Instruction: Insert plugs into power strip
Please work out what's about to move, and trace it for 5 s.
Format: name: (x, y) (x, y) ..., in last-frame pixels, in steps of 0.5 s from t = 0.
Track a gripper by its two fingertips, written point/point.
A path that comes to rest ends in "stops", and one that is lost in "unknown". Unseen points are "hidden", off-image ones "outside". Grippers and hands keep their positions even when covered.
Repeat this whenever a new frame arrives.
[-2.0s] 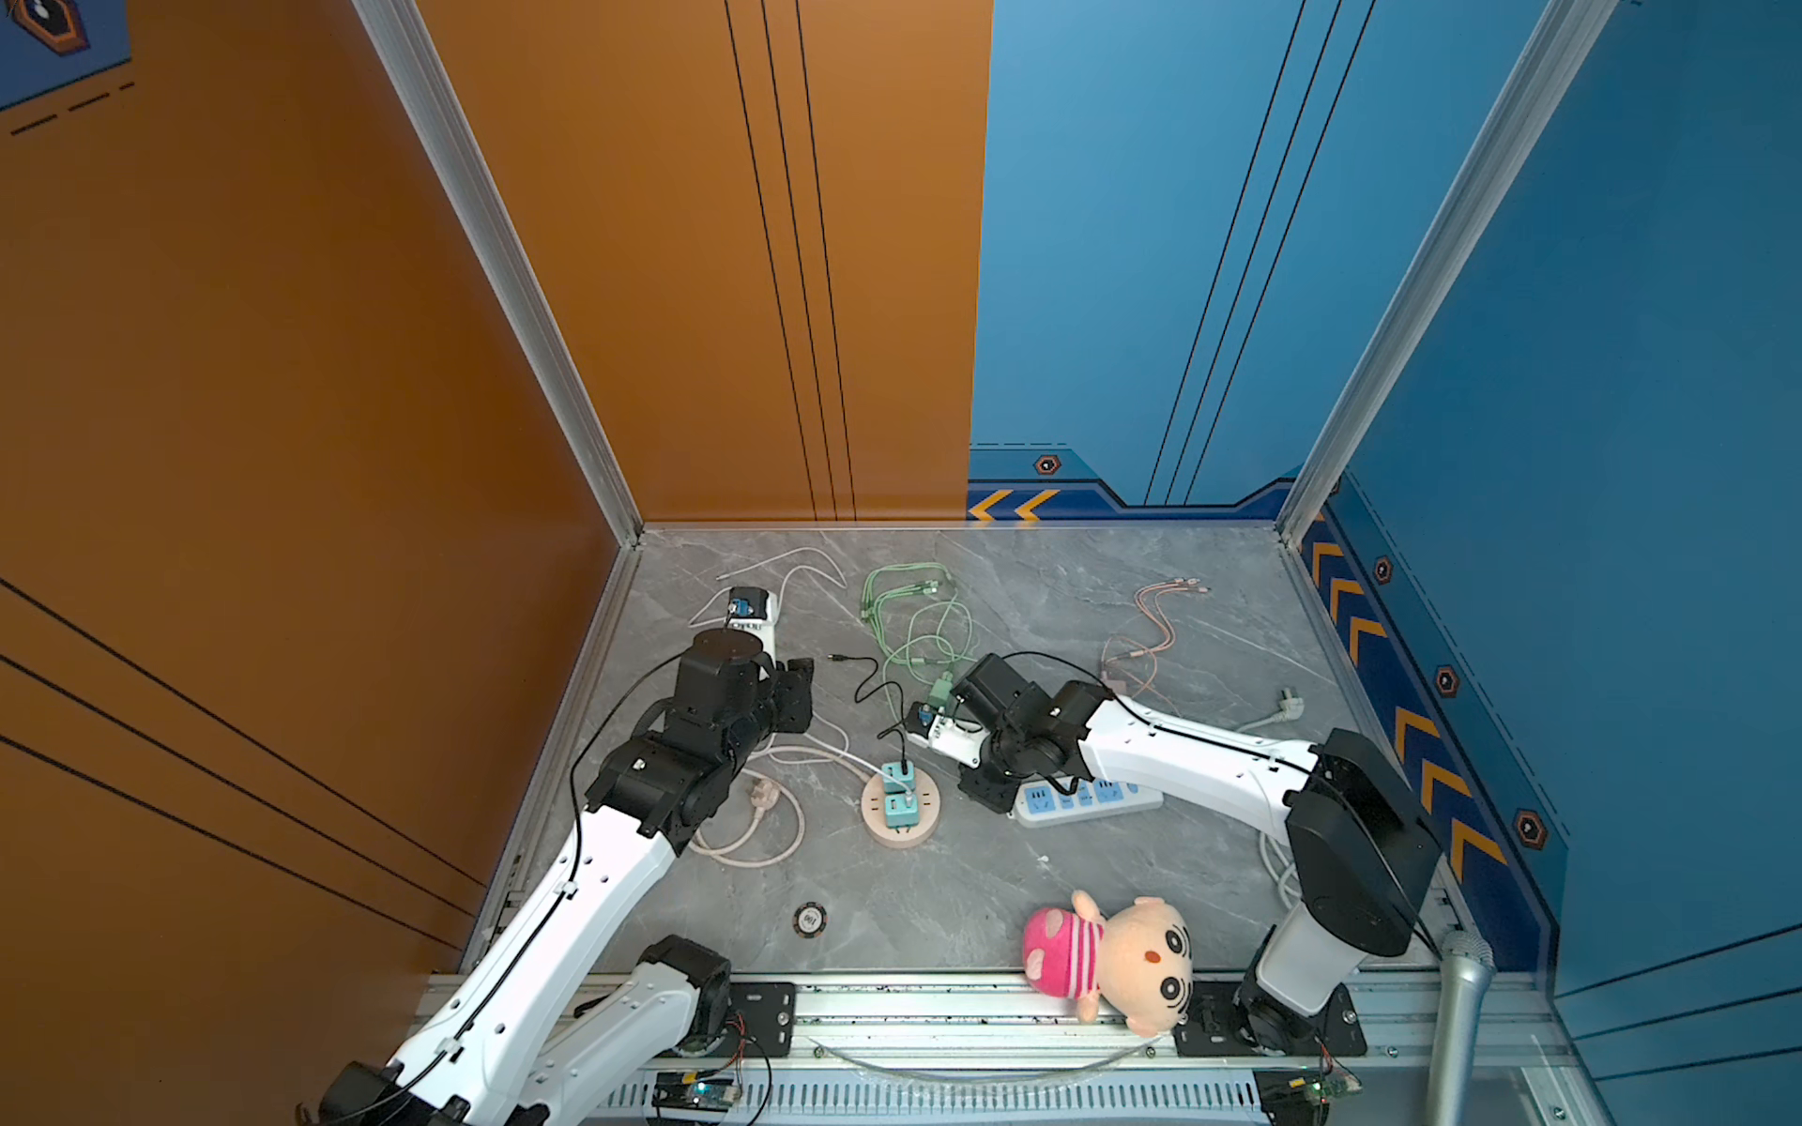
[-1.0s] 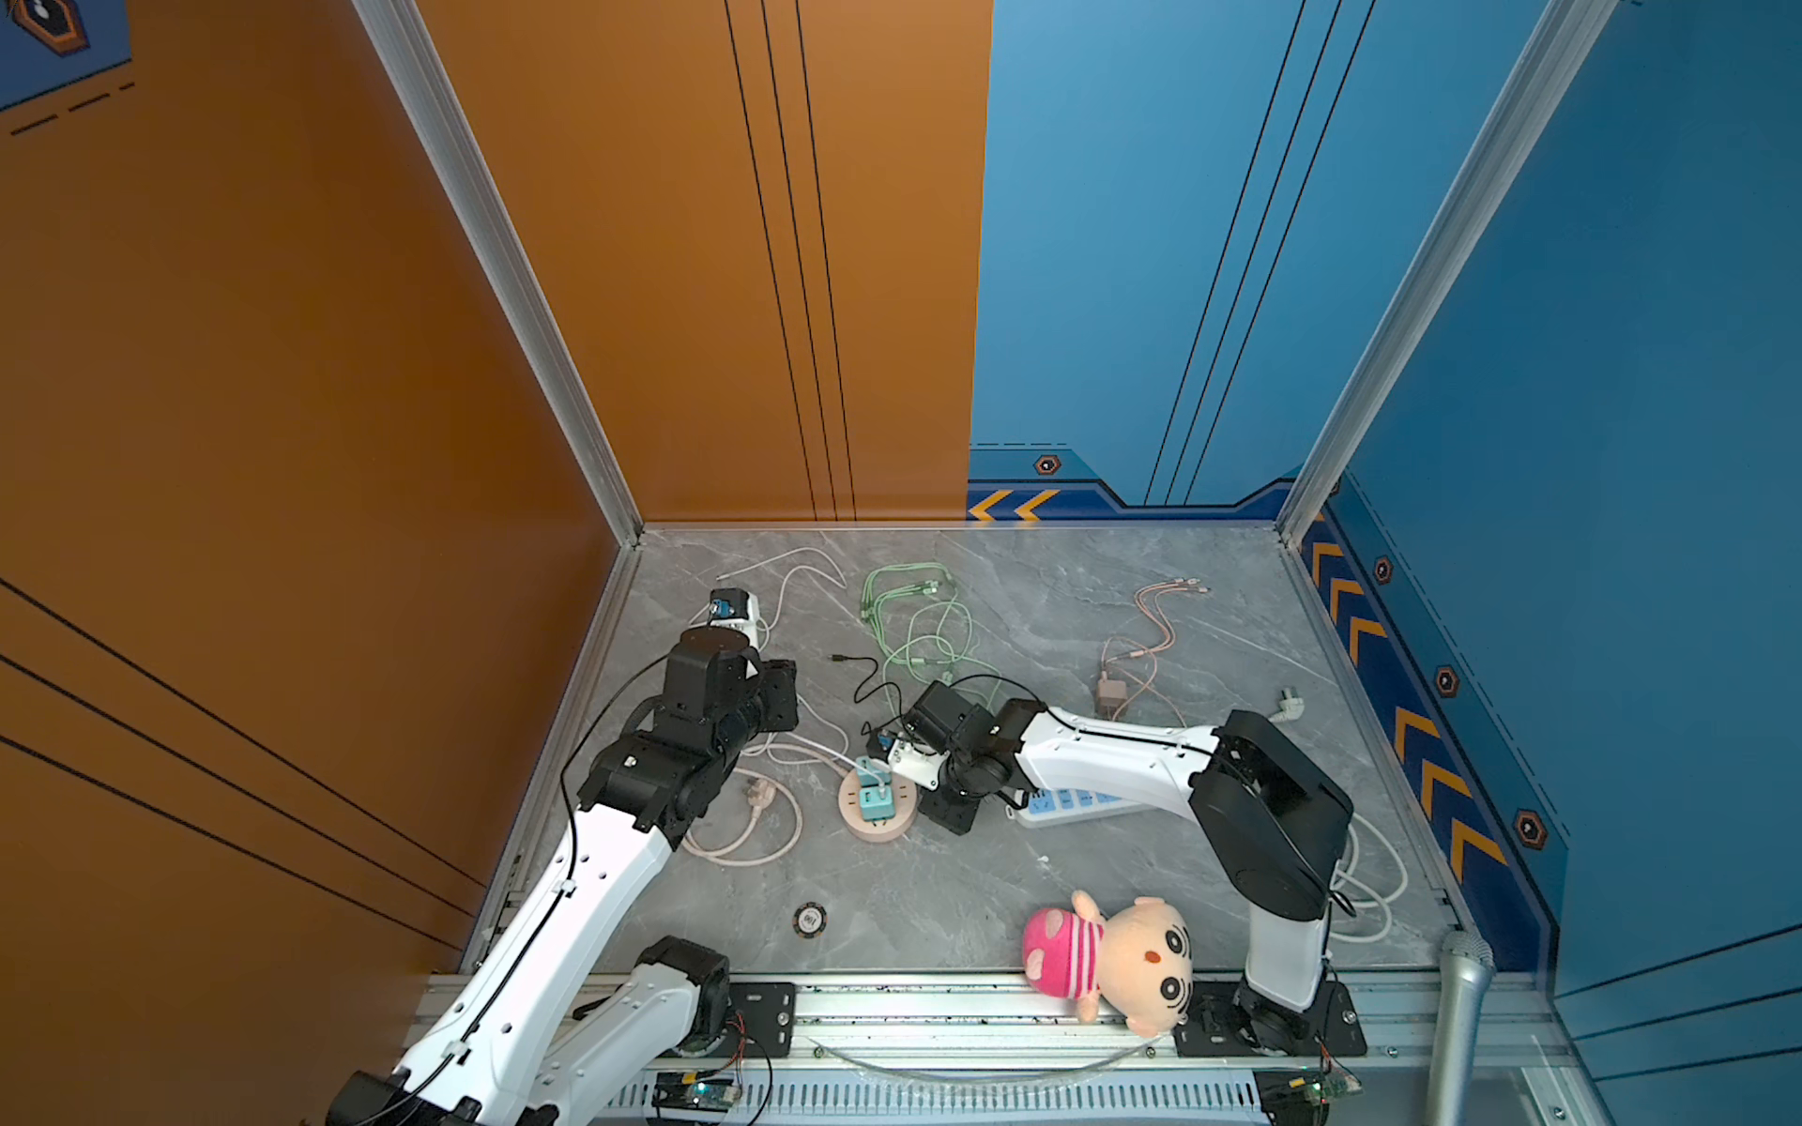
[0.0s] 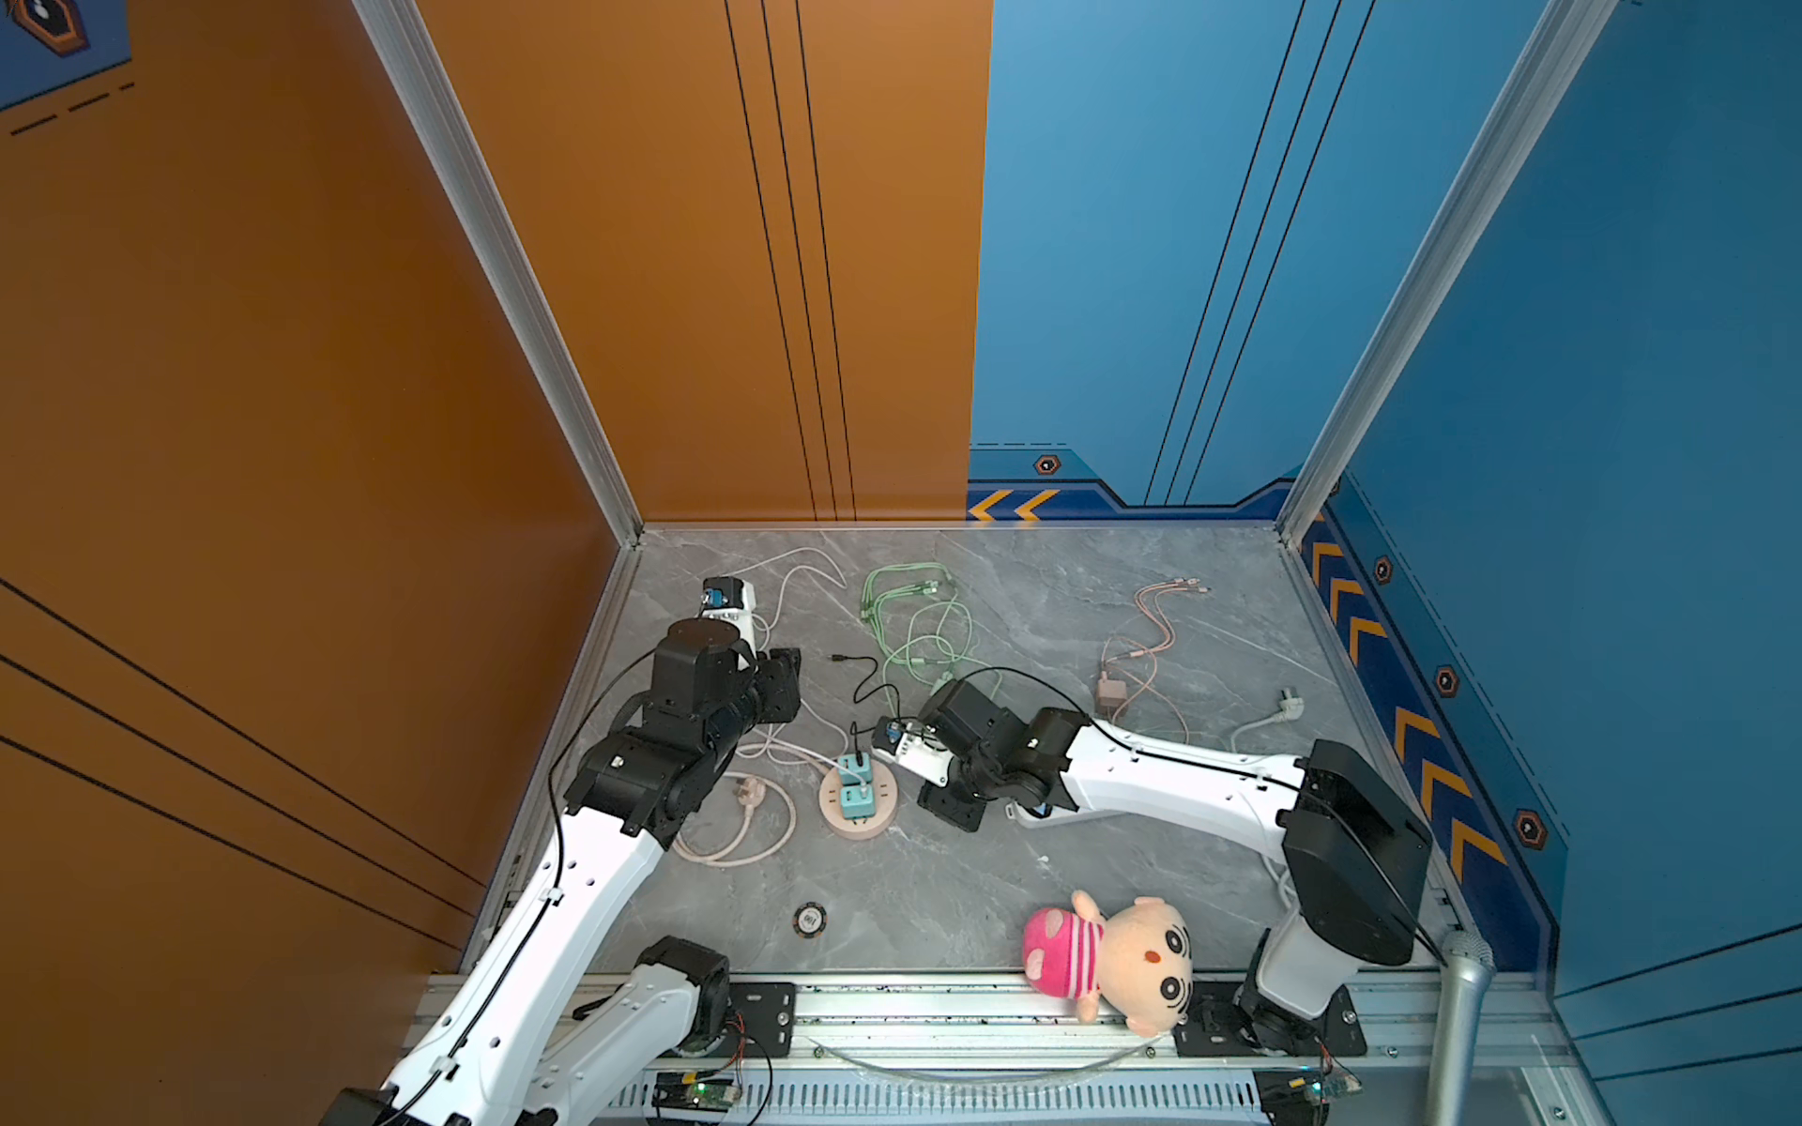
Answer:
robot's left gripper: (760, 658)/(798, 655) (831, 645)/(878, 653) (893, 643)/(938, 659) (934, 659)/(974, 676) (979, 673)/(1016, 690) (1045, 683)/(1080, 696) (1084, 691)/(1119, 698) (1096, 693)/(1131, 698) (1097, 691)/(1131, 696) (1065, 695)/(1096, 703) (1035, 693)/(1060, 701)
robot's right gripper: (922, 803)/(935, 772) (992, 718)/(1031, 676) (1040, 650)/(1088, 626) (1089, 599)/(1125, 608) (1119, 616)/(1171, 627) (1141, 634)/(1192, 644) (1157, 630)/(1196, 637) (1152, 633)/(1192, 639) (1159, 636)/(1204, 644) (1160, 641)/(1205, 650) (1148, 645)/(1191, 654)

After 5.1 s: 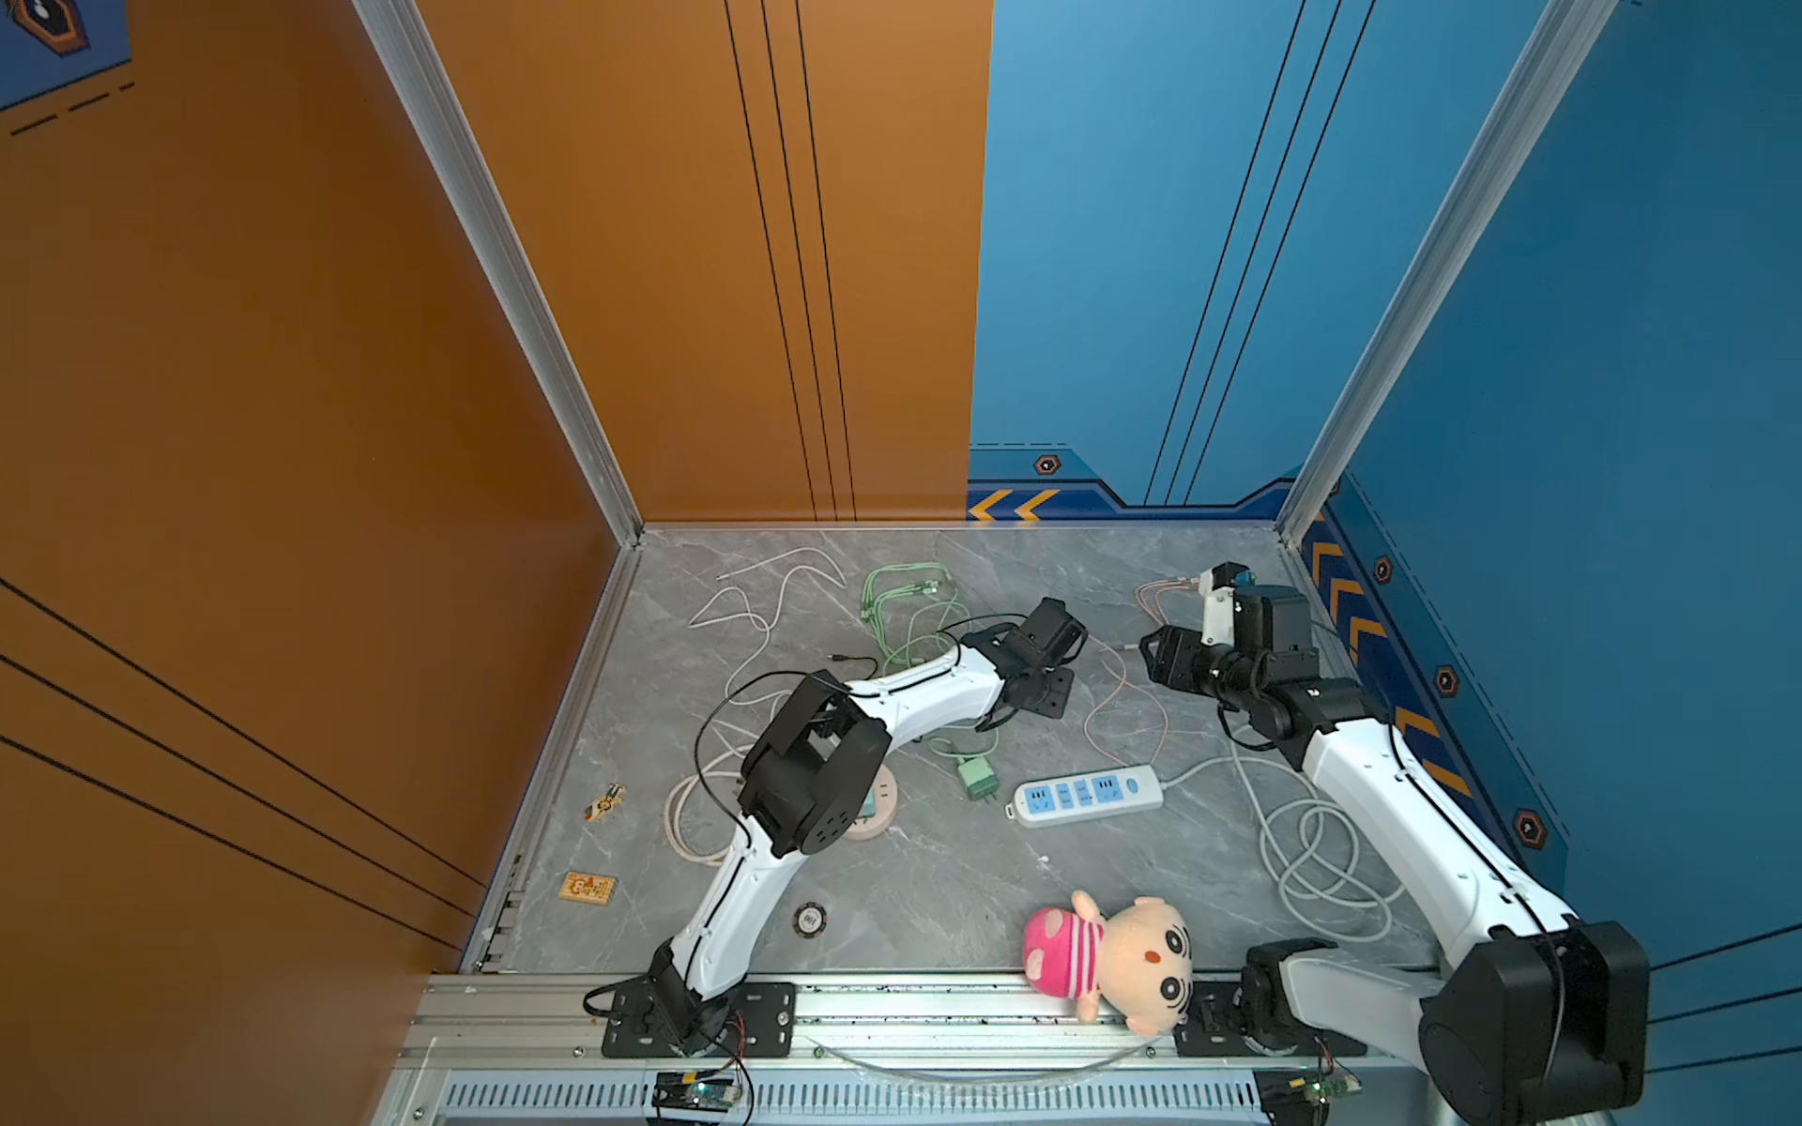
pink charger plug: hidden hidden hidden hidden (1096, 664) (1087, 675) (1080, 687) (1077, 697) (1082, 707) (1123, 705) (1138, 692)
robot's left gripper: (1035, 686)/(1060, 694) (1067, 669)/(1089, 682) (1078, 669)/(1099, 685) (1086, 672)/(1105, 689) (1083, 668)/(1103, 687) (1075, 670)/(1093, 691) (1070, 685)/(1086, 708) (1064, 682)/(1083, 713) (1038, 653)/(1062, 687) (998, 663)/(1026, 694) (989, 661)/(1019, 689)
robot's right gripper: (1143, 643)/(1185, 652) (1105, 651)/(1140, 660) (1089, 662)/(1120, 669) (1084, 660)/(1113, 667) (1076, 659)/(1098, 663) (1073, 670)/(1092, 671) (1067, 687)/(1081, 688) (1058, 694)/(1071, 693) (1079, 696)/(1093, 693) (1119, 697)/(1137, 694) (1140, 699)/(1158, 696)

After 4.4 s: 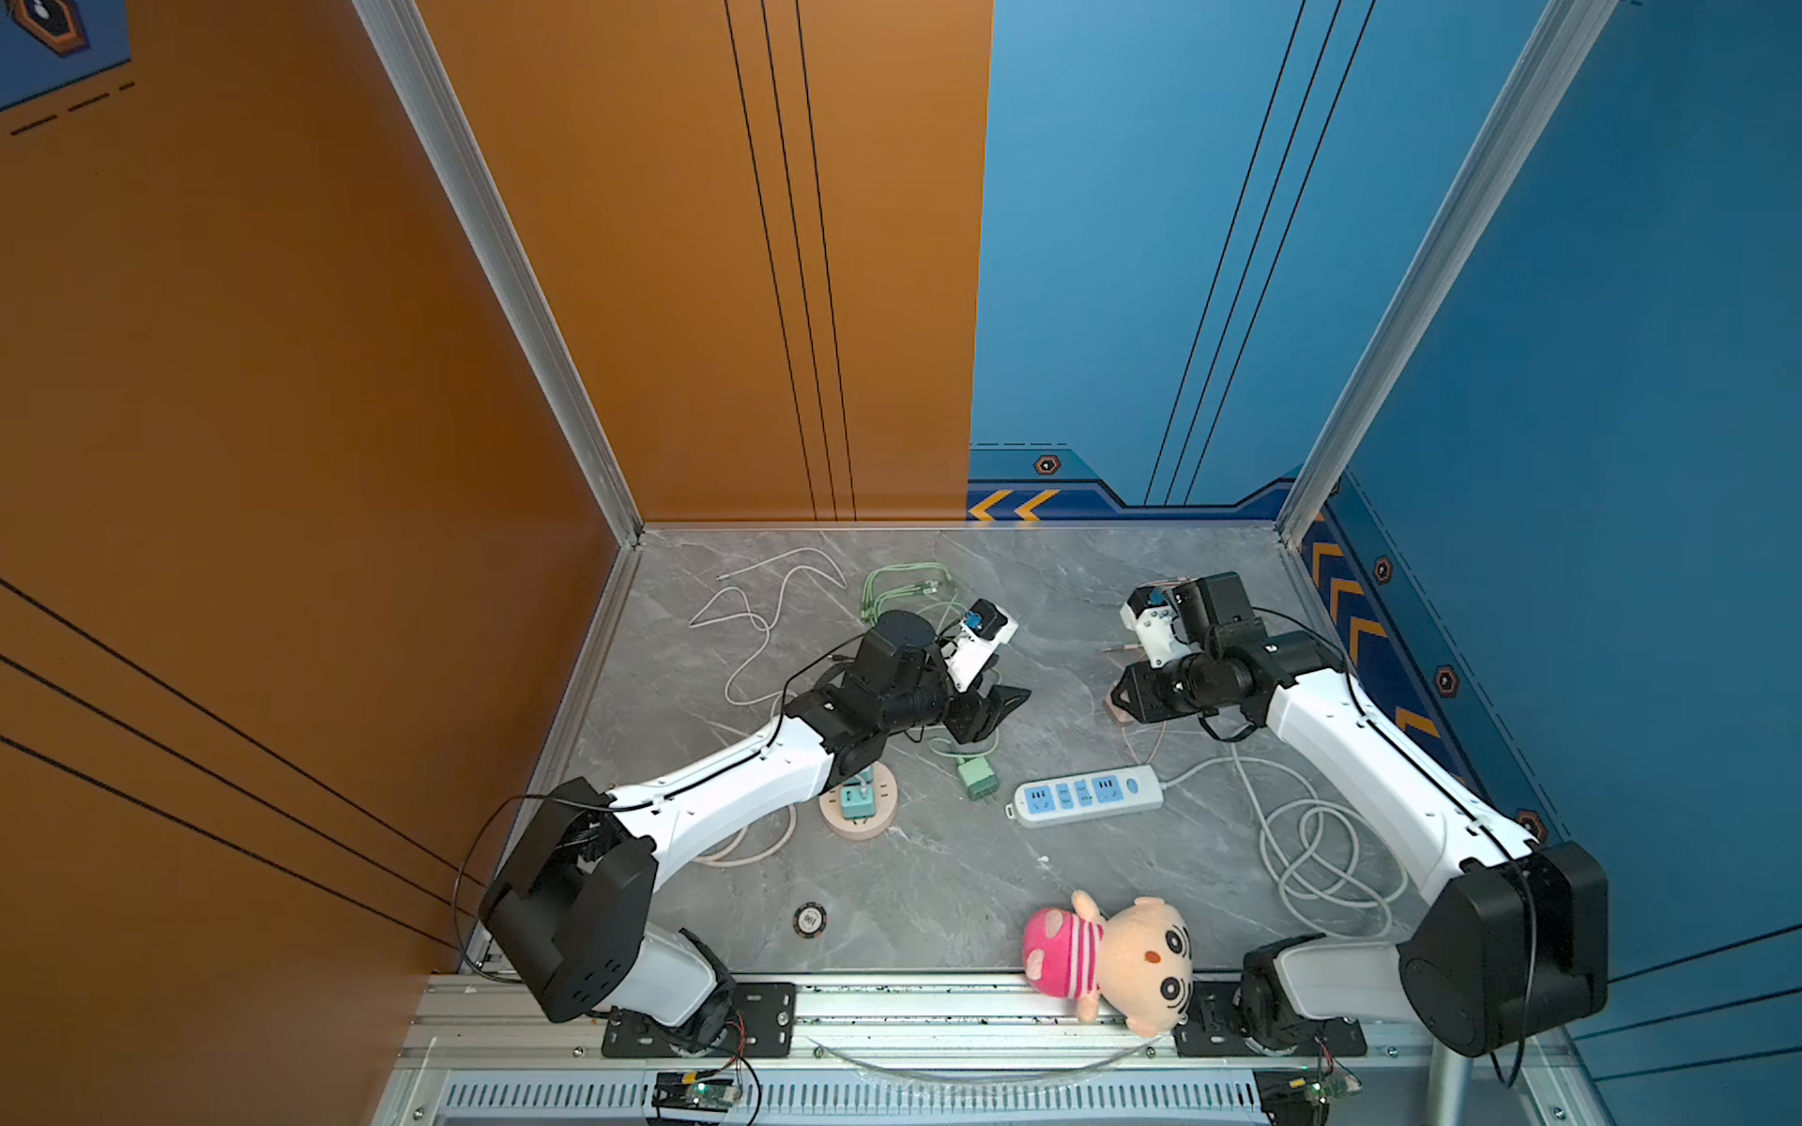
pink charger plug: (1121, 707) (1136, 694) (1151, 681) (1123, 668) (1109, 718) (1121, 759) (1143, 716) (1152, 694) (1158, 690) (1145, 694) (1125, 700)
white and blue power strip: (1087, 797) (1087, 797) (1087, 797) (1087, 797) (1087, 797) (1087, 797) (1087, 797) (1087, 797) (1082, 772) (1080, 752) (1078, 738)
robot's left gripper: (1001, 663)/(1028, 695) (990, 660)/(1020, 689) (987, 662)/(1018, 688) (986, 658)/(1018, 684) (979, 663)/(1011, 690) (990, 665)/(1019, 690) (1051, 784)/(1051, 784) (1055, 866)/(1055, 866) (1050, 810)/(1050, 810) (1037, 751)/(1037, 751) (1026, 716)/(1026, 716)
robot's right gripper: (1116, 698)/(1133, 694) (1135, 698)/(1153, 695) (1178, 683)/(1198, 682) (1116, 658)/(1127, 644) (1105, 736)/(1110, 718) (1120, 793)/(1125, 775) (1148, 729)/(1156, 712) (1147, 703)/(1156, 687) (1153, 699)/(1162, 682) (1148, 703)/(1157, 687) (1119, 715)/(1124, 699)

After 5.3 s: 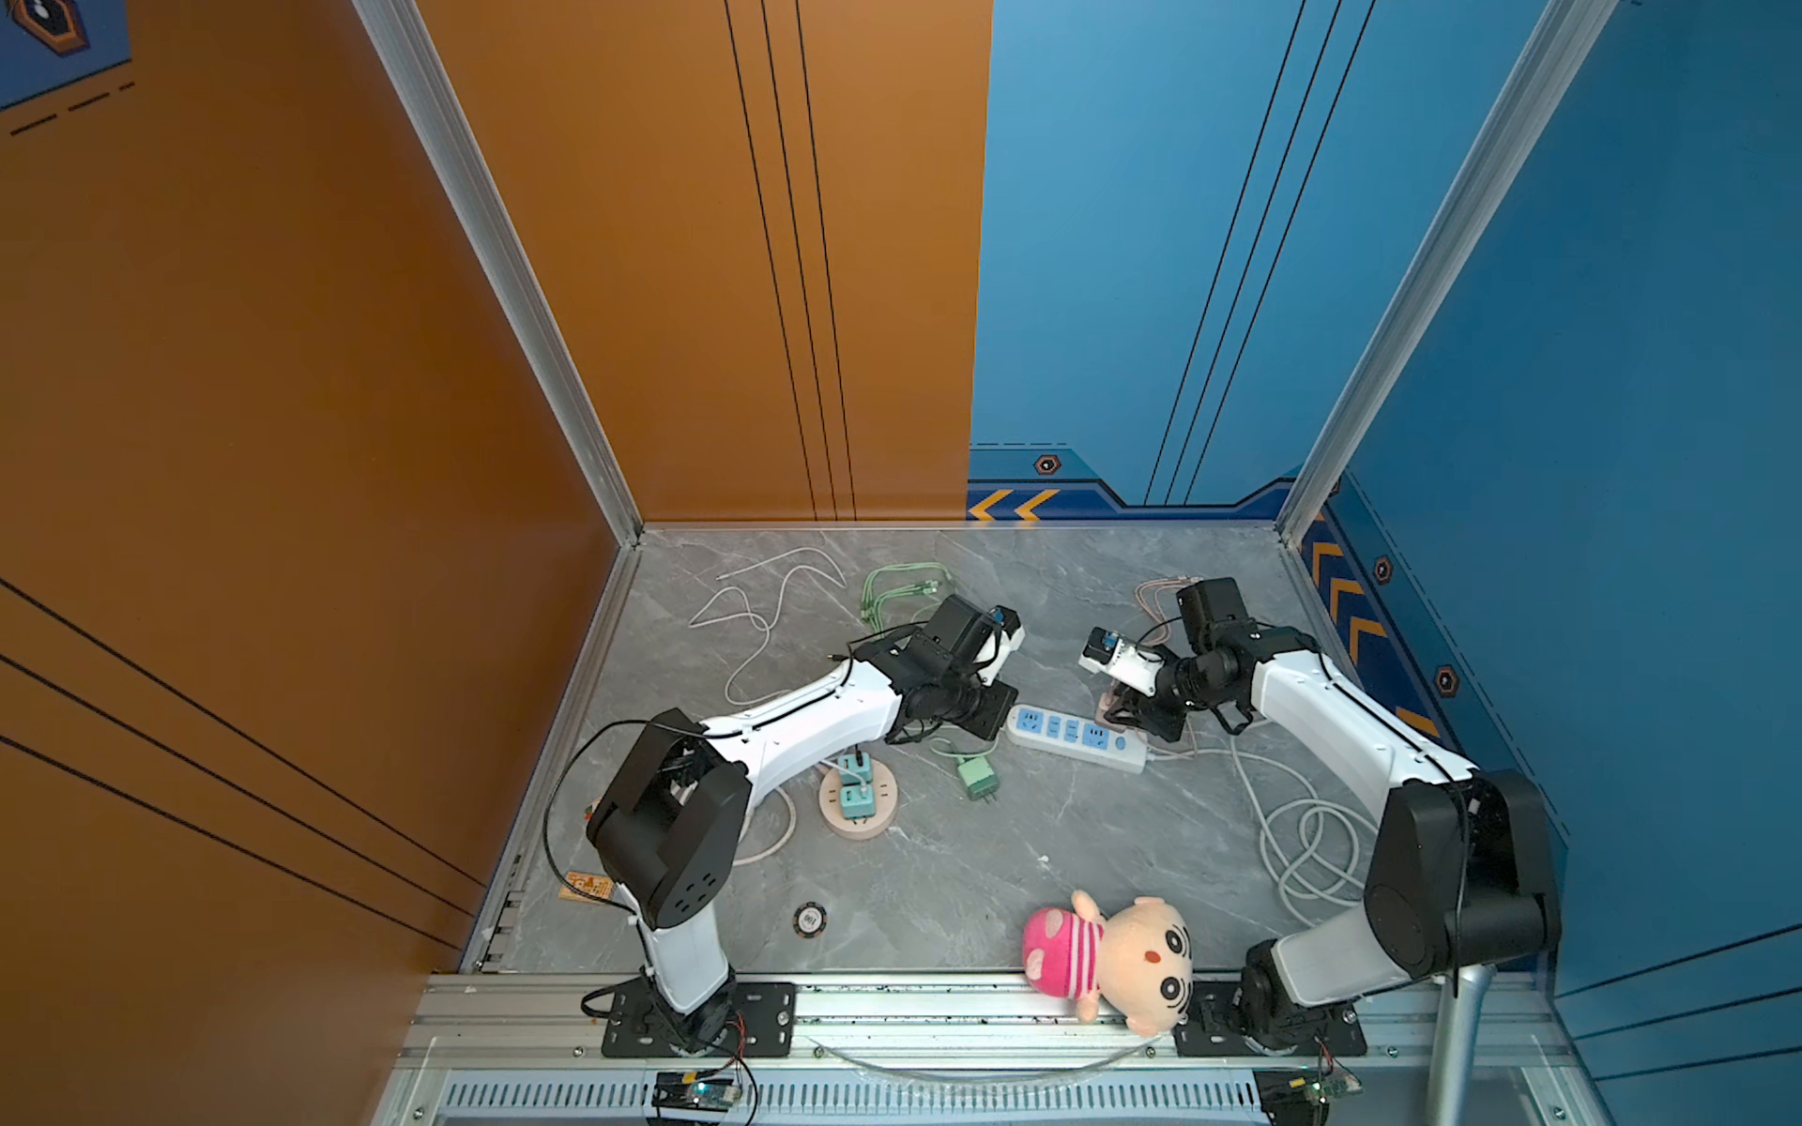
robot's left gripper: (1006, 712)/(1006, 712) (999, 712)/(999, 712) (992, 708)/(992, 708) (995, 698)/(995, 698) (1000, 690)/(1000, 690) (998, 700)/(998, 700) (1021, 673)/(1021, 673) (1028, 676)/(1028, 676) (1027, 673)/(1027, 673) (1027, 667)/(1027, 667) (1022, 655)/(1025, 656)
robot's right gripper: (1109, 716)/(1114, 700) (1100, 718)/(1105, 703) (1096, 718)/(1101, 703) (1096, 720)/(1101, 705) (1097, 727)/(1102, 712) (1097, 729)/(1101, 714) (1096, 730)/(1101, 714) (1096, 727)/(1100, 712) (1093, 734)/(1100, 715) (1091, 744)/(1112, 686) (1092, 781)/(1109, 721)

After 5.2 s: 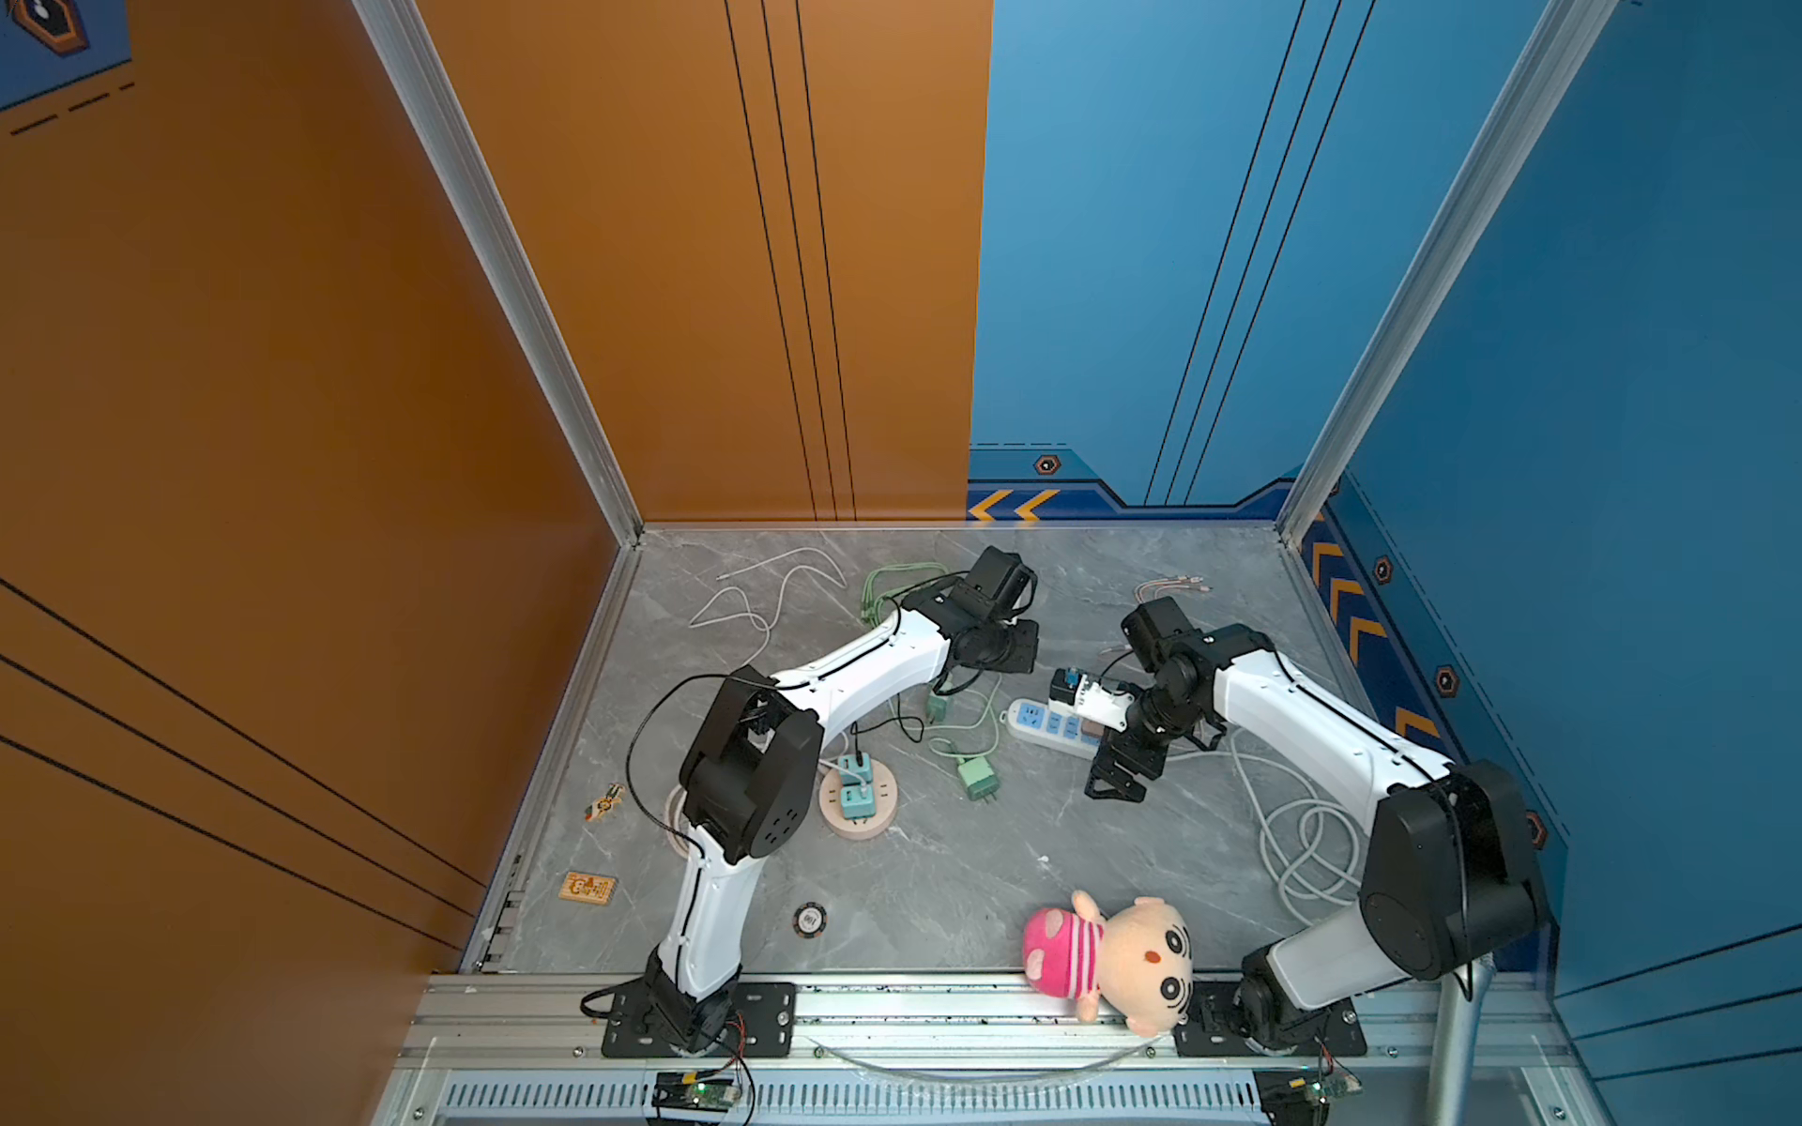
robot's left gripper: (1020, 651)/(1023, 652) (1025, 663)/(1027, 663) (1022, 707)/(1024, 707) (1019, 714)/(1021, 714) (1022, 714)/(1024, 714) (1024, 709)/(1029, 709) (1027, 702)/(1032, 703) stops
robot's right gripper: (1090, 793)/(1109, 735) (1099, 771)/(1134, 712) (1084, 754)/(1127, 708) (1072, 725)/(1099, 713) (1078, 741)/(1099, 735) (1085, 743)/(1112, 737) (1081, 739)/(1113, 734) (1080, 770)/(1114, 771) (1080, 786)/(1110, 779) (1070, 814)/(1104, 802) (1112, 716)/(1164, 694)

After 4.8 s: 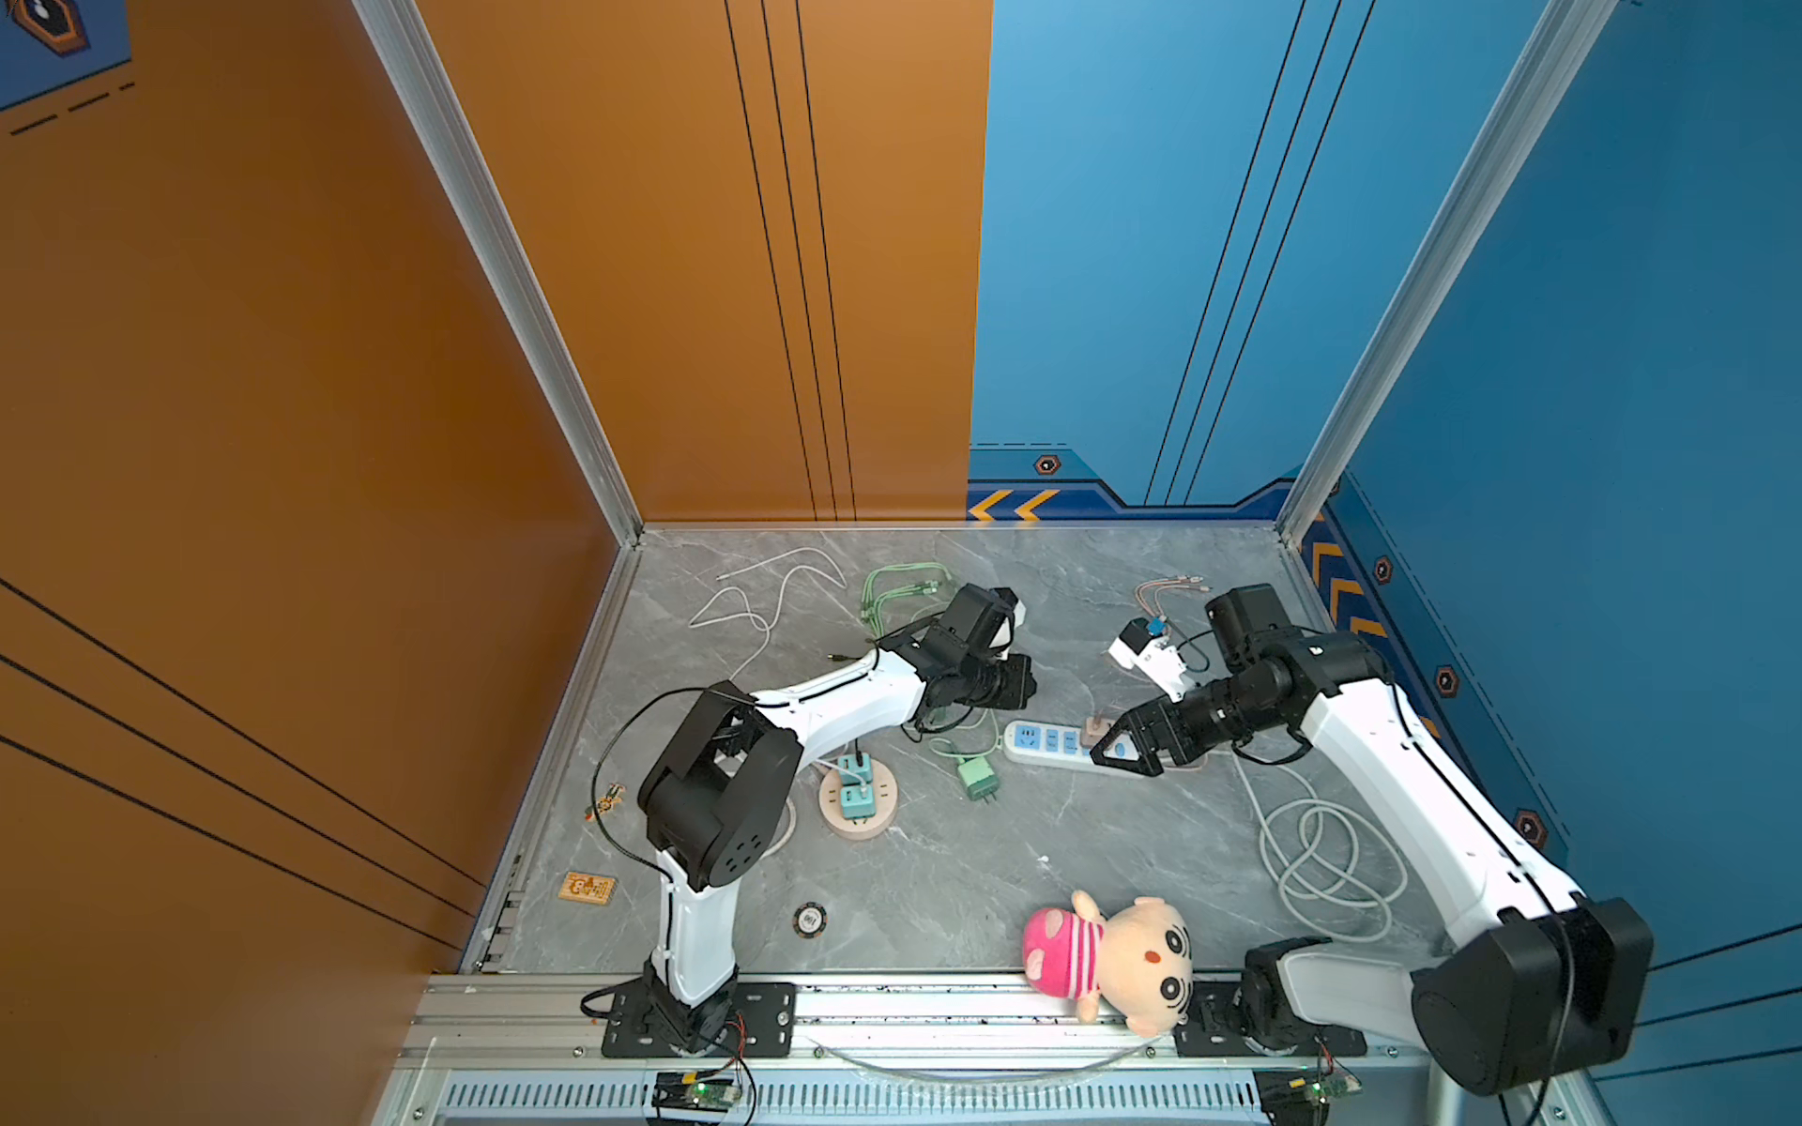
robot's left gripper: (1028, 688)/(1035, 688) (1031, 679)/(1037, 680) (1072, 664)/(1096, 678) (1098, 674)/(1121, 689) (1099, 649)/(1126, 662) (1071, 573)/(1097, 571) (1048, 572)/(1070, 567) (995, 572)/(1025, 572) (943, 657)/(976, 663) (935, 678)/(967, 683) (928, 696)/(953, 700)
robot's right gripper: (1094, 758)/(1131, 739) (1141, 673)/(1204, 669) (1177, 637)/(1241, 654) (1195, 634)/(1260, 656) (1200, 633)/(1266, 658) (1194, 640)/(1258, 667) (1188, 637)/(1248, 665) (1143, 610)/(1202, 628) (1107, 603)/(1169, 613) (1097, 609)/(1161, 615) (1086, 615)/(1151, 619)

